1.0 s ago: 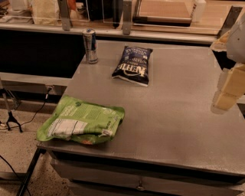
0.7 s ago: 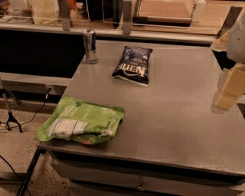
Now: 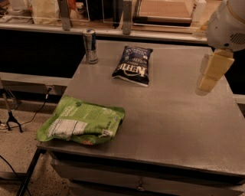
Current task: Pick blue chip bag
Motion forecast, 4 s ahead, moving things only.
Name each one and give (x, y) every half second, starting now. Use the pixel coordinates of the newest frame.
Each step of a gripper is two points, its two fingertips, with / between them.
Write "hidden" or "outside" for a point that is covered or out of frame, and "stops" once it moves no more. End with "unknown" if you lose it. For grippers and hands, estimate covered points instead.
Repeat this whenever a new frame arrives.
blue chip bag: (134, 65) (134, 65) (134, 65) (134, 65) (134, 65) (135, 64) (135, 63) (135, 61) (137, 59)
robot gripper: (201, 93)/(194, 35) (179, 78)/(171, 29) (162, 74)/(156, 31) (148, 75)/(145, 37) (138, 76)/(139, 42) (134, 76)/(136, 46) (130, 76)/(134, 49) (129, 71)/(134, 51) (132, 67)/(135, 55)

